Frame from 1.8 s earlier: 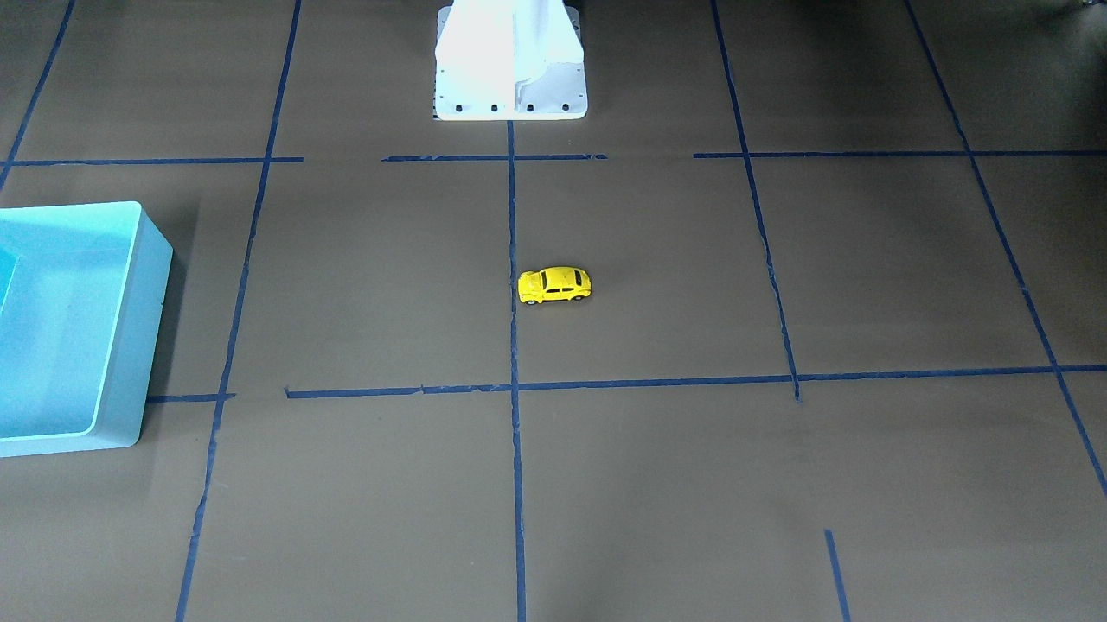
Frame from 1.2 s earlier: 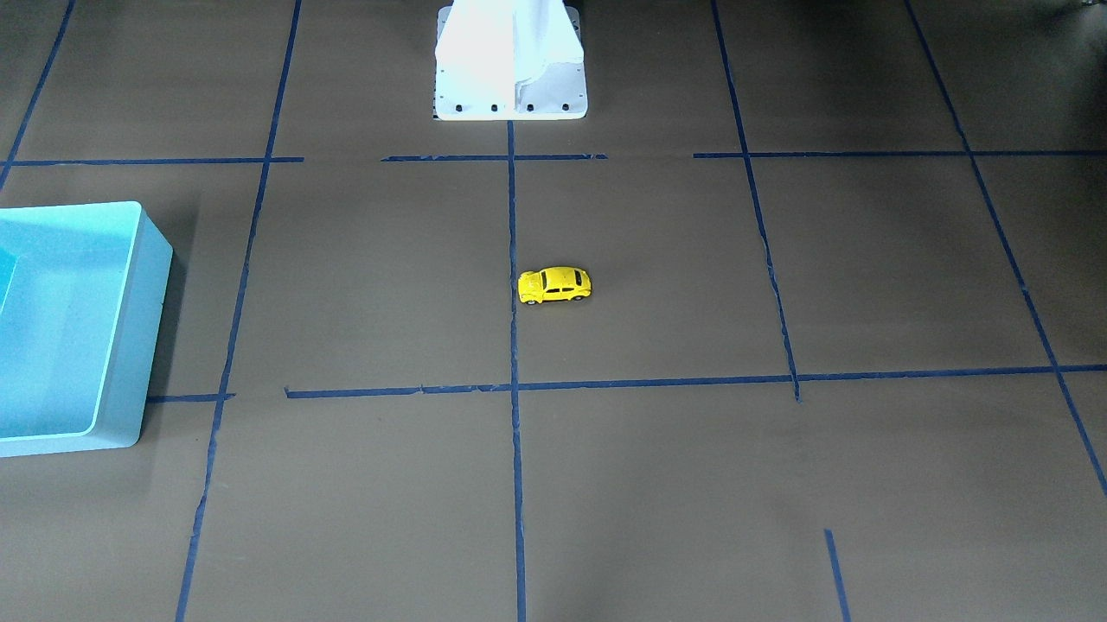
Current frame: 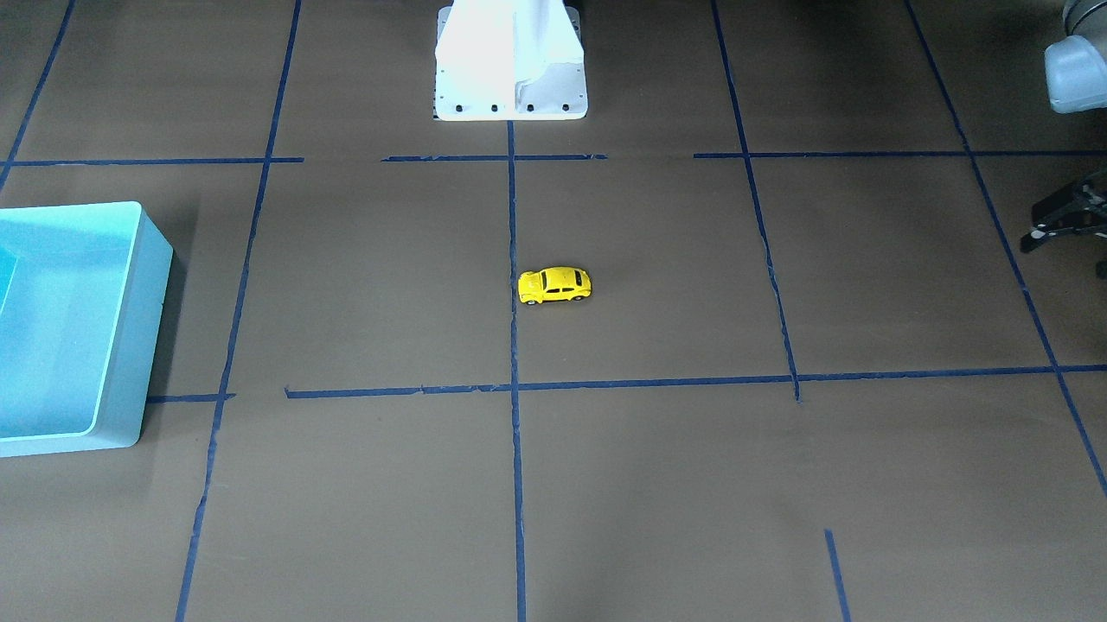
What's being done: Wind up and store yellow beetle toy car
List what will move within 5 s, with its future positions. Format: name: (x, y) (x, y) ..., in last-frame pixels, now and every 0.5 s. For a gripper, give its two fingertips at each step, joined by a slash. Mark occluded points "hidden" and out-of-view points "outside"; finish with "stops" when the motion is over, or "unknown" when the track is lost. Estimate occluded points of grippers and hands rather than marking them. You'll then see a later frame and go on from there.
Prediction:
robot's left gripper: (1094, 269)/(1025, 246) (915, 308)/(852, 270) (790, 319)/(738, 275) (674, 296)/(633, 248) (564, 268)/(534, 217) (531, 271)/(522, 216) (541, 293)/(536, 241) (545, 303)/(539, 253) (541, 305)/(536, 255) (534, 310)/(531, 261) (534, 310)/(532, 262)

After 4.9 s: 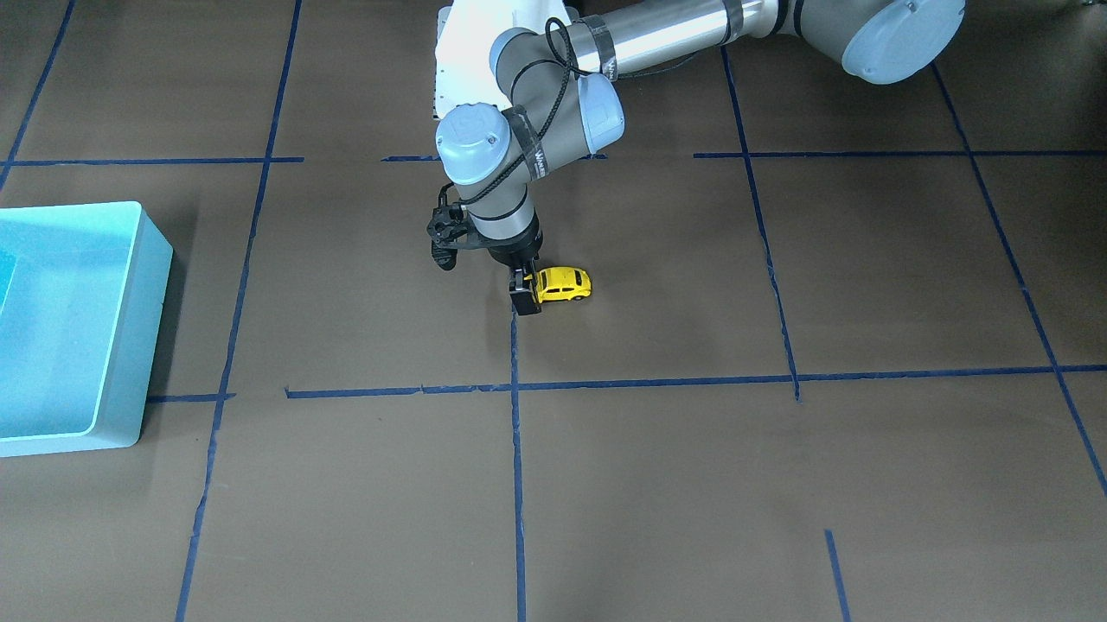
yellow beetle toy car: (555, 285) (555, 285) (555, 285) (555, 287) (532, 280) (508, 273) (483, 266) (486, 269) (501, 273) (529, 277) (557, 281)
robot's left gripper: (534, 310)/(532, 262) (532, 309)/(531, 265) (532, 308)/(531, 271) (531, 306)/(530, 278) (513, 302)/(515, 274) (469, 284)/(473, 256) (452, 279)/(458, 251) (455, 280)/(461, 252) (468, 285)/(473, 258) (495, 293)/(498, 266) (529, 299)/(531, 271)

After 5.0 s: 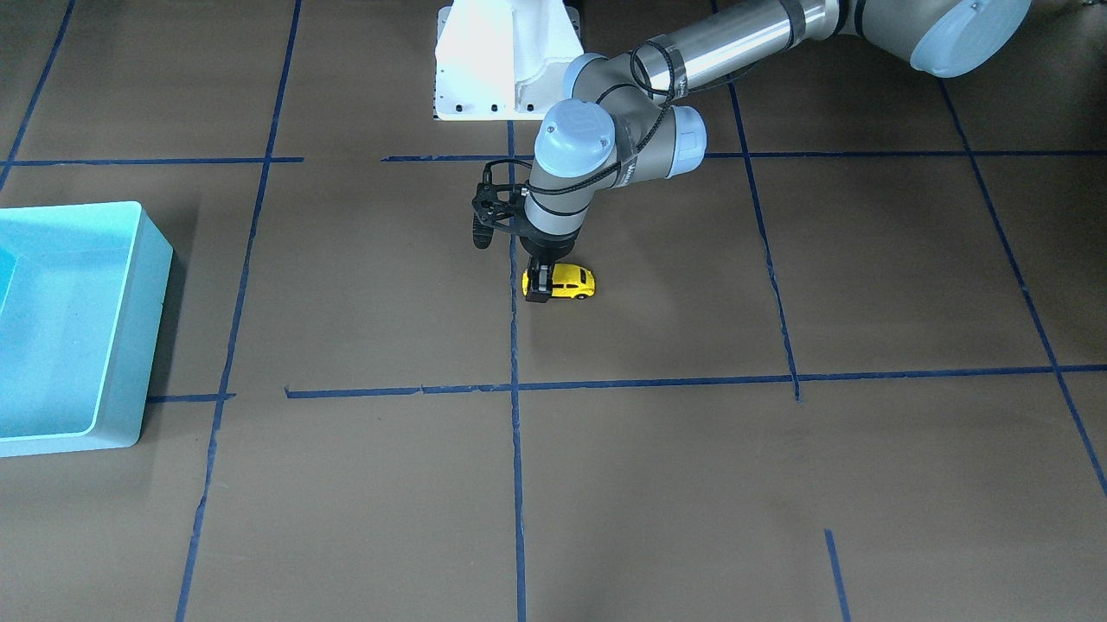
yellow beetle toy car: (559, 282) (468, 280) (378, 279) (297, 277) (238, 274) (216, 273) stops
robot's left gripper: (531, 299)/(532, 271) (571, 307)/(571, 276) (648, 320)/(641, 269) (736, 326)/(718, 272) (845, 296)/(812, 243) (1082, 256)/(1013, 215) outside outside outside outside outside
robot's right gripper: outside outside outside outside outside outside outside outside outside (52, 161)/(3, 222) (143, 189)/(121, 249)

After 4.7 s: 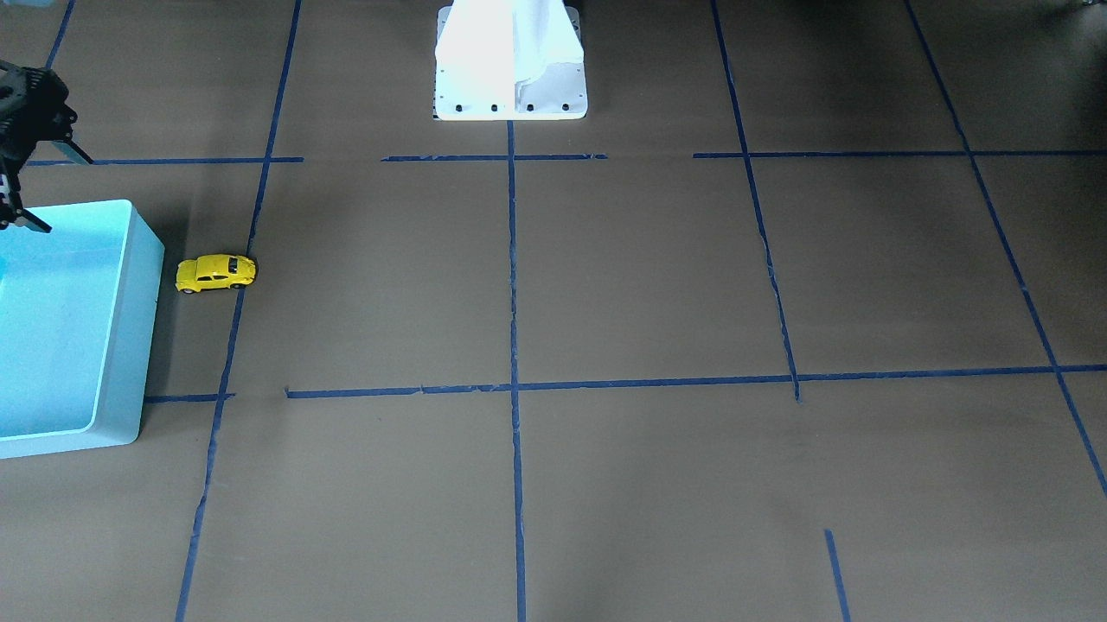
yellow beetle toy car: (216, 273) (216, 273) (216, 273) (216, 273) (216, 273) (215, 268) (213, 261) (211, 254) (153, 255) (92, 255) (31, 256)
robot's right gripper: (92, 169)/(56, 230) (164, 202)/(148, 260) (196, 226)/(189, 280) (211, 231)/(207, 283) (216, 233)/(213, 285) (223, 243)/(220, 294) (228, 258)/(226, 286) (221, 240)/(219, 266) (185, 210)/(180, 238) (68, 222)/(61, 252) (34, 242)/(26, 272)

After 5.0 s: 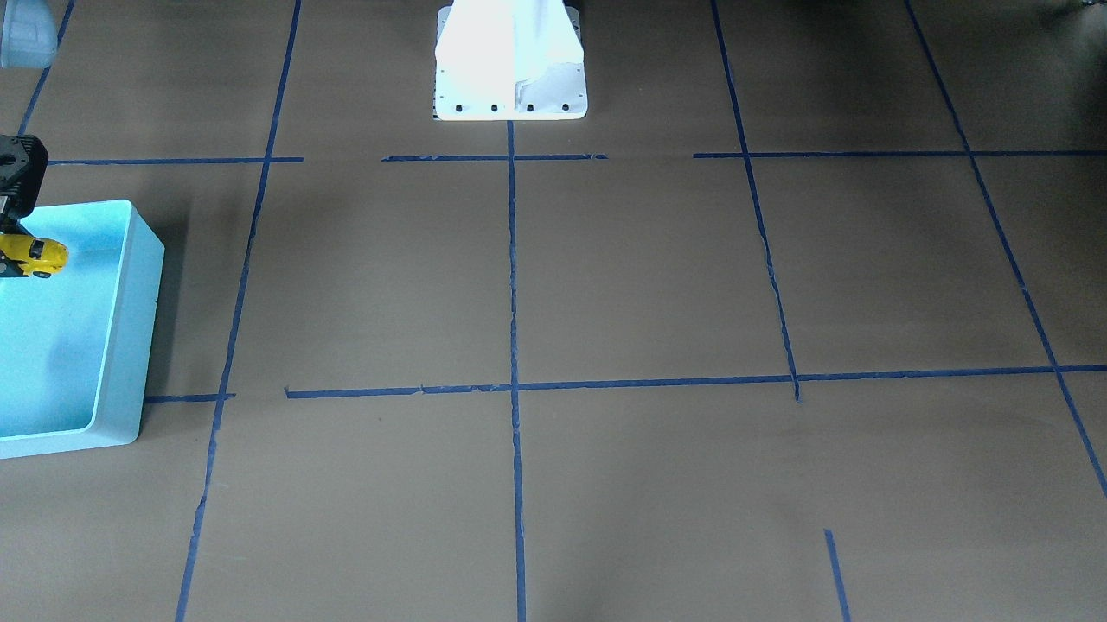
yellow beetle toy car: (28, 256) (47, 289) (66, 322) (73, 334) stops
robot's right gripper: (34, 246)/(26, 275) (42, 297)/(33, 325) (77, 319)/(70, 347) (92, 308)/(81, 354) (45, 290)/(18, 353) outside outside outside outside outside outside

